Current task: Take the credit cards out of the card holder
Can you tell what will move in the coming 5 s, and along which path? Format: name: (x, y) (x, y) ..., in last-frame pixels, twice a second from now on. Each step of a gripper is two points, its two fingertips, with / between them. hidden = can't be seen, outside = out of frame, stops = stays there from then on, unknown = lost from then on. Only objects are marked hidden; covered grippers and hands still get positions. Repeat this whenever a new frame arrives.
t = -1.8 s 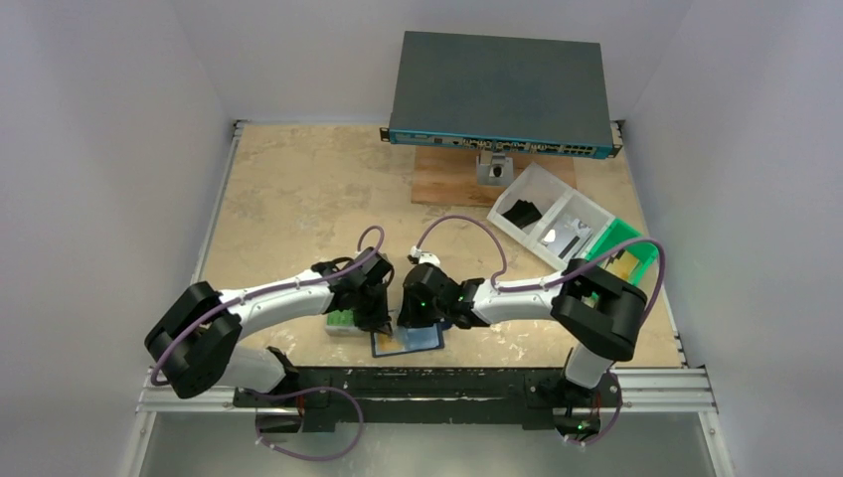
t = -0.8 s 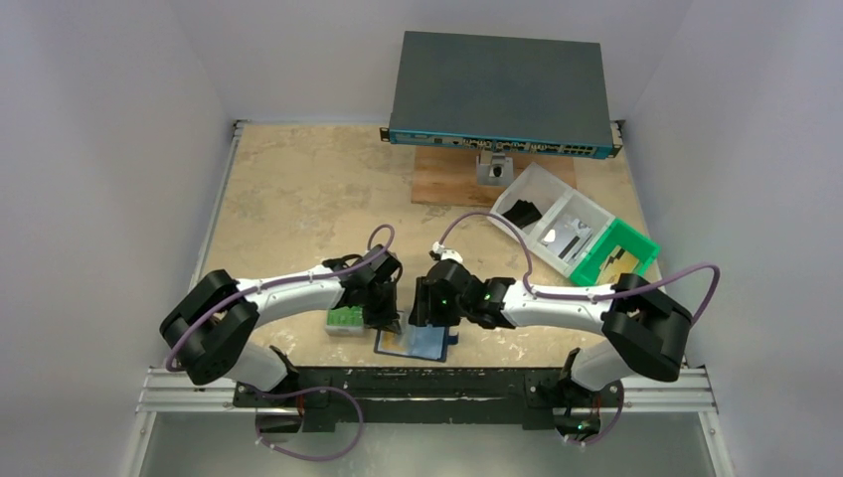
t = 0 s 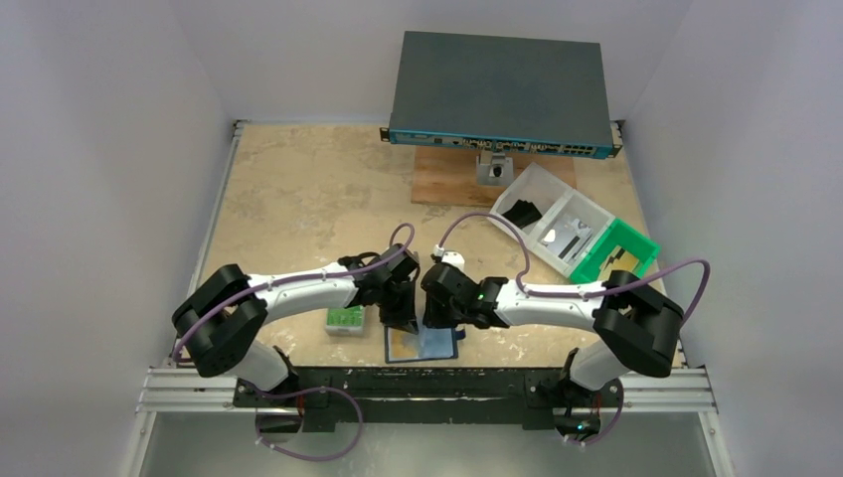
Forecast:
robot's left gripper: (417, 331)/(417, 331) (404, 321)/(405, 321) (399, 333)/(399, 333) (412, 335)/(412, 335) (432, 334)/(432, 334) (438, 338)/(438, 338) (409, 326)/(409, 326) (394, 338)/(394, 338) stops
robot's right gripper: (425, 320)/(428, 320) (426, 325)/(426, 325) (424, 325)/(424, 325) (423, 321)/(431, 321) (440, 298)/(458, 300) (450, 305)/(467, 307) (425, 316)/(440, 316) (401, 331)/(413, 331) (406, 337)/(418, 338) stops

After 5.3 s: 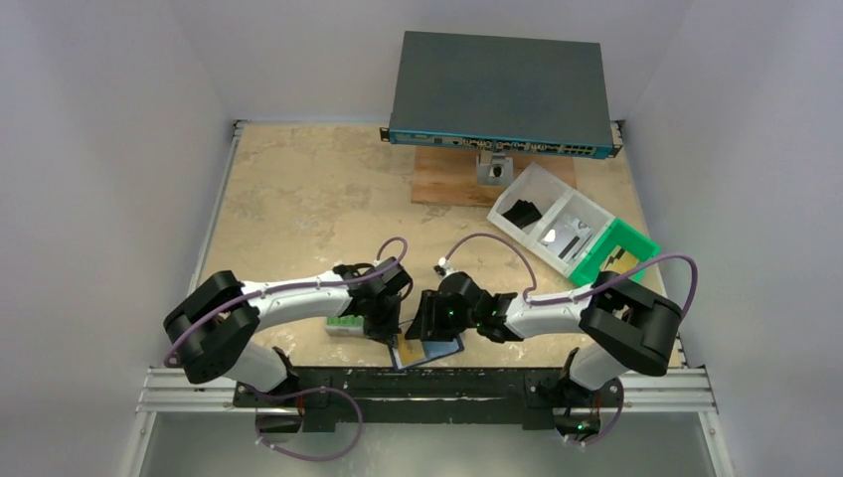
gold credit card: (410, 347) (415, 346) (421, 345) (422, 345) (422, 344) (426, 343) (430, 341) (428, 343) (438, 339) (447, 335) (453, 328)
robot's right gripper: (407, 336)/(416, 337) (423, 334)/(430, 335) (425, 336)/(430, 337) (428, 332)/(433, 334) (428, 339)/(429, 339) (433, 337)/(433, 337) (440, 335)/(441, 336) (437, 339)/(437, 339) (448, 334)/(448, 334) (456, 331)/(456, 331) (462, 324)/(462, 324)

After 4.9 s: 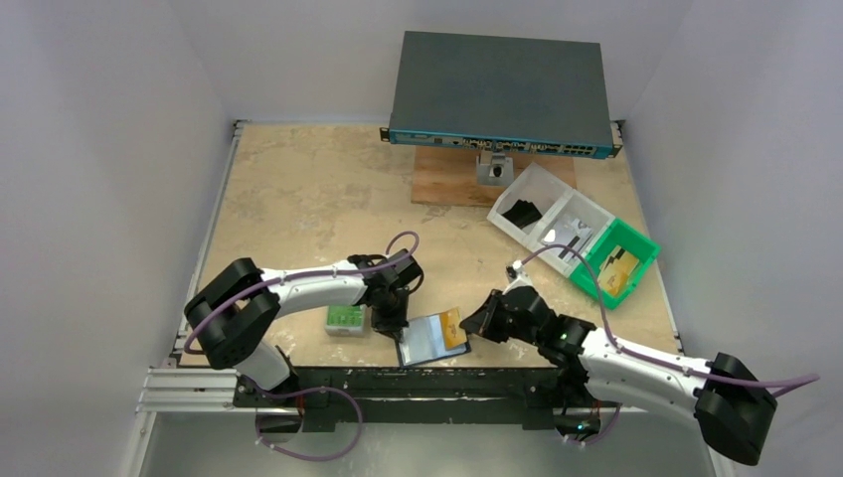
gold credit card: (453, 328) (453, 325) (458, 316) (512, 280) hidden (613, 269) stops
robot's left gripper: (400, 338)/(400, 338) (404, 315)/(408, 315) (394, 302)/(416, 304) (390, 297)/(412, 300) (393, 295)/(414, 299) (396, 300)/(416, 304) (392, 310)/(413, 313) (378, 325)/(401, 328) (381, 332)/(400, 333) (386, 337)/(397, 338) (402, 337)/(403, 337)
robot's right gripper: (461, 324)/(461, 324) (461, 322)/(461, 322) (464, 312)/(464, 312) (515, 270)/(515, 270) (568, 258)/(568, 258) (623, 261)/(623, 261) (618, 248)/(623, 253) (591, 227)/(611, 244) (475, 293)/(503, 300) (461, 326)/(475, 328) (472, 325)/(472, 325)

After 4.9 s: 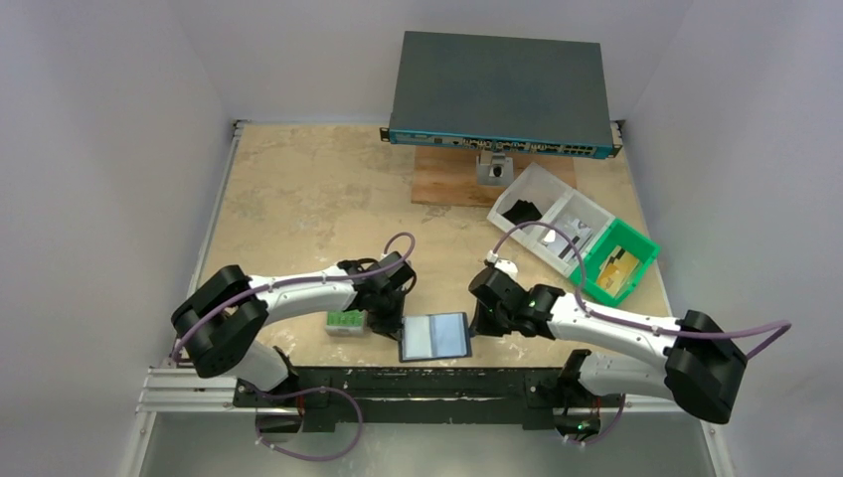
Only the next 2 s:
blue card holder: (435, 336) (442, 331) (450, 327) (462, 325) (468, 324)
robot's left gripper: (400, 337)/(401, 337) (420, 332)/(420, 332) (413, 316)/(414, 316) (377, 306)/(399, 306) (362, 275)/(401, 278)
robot's right gripper: (472, 328)/(472, 328) (457, 308)/(457, 308) (430, 312)/(430, 312) (408, 310)/(437, 315) (397, 276)/(427, 280)

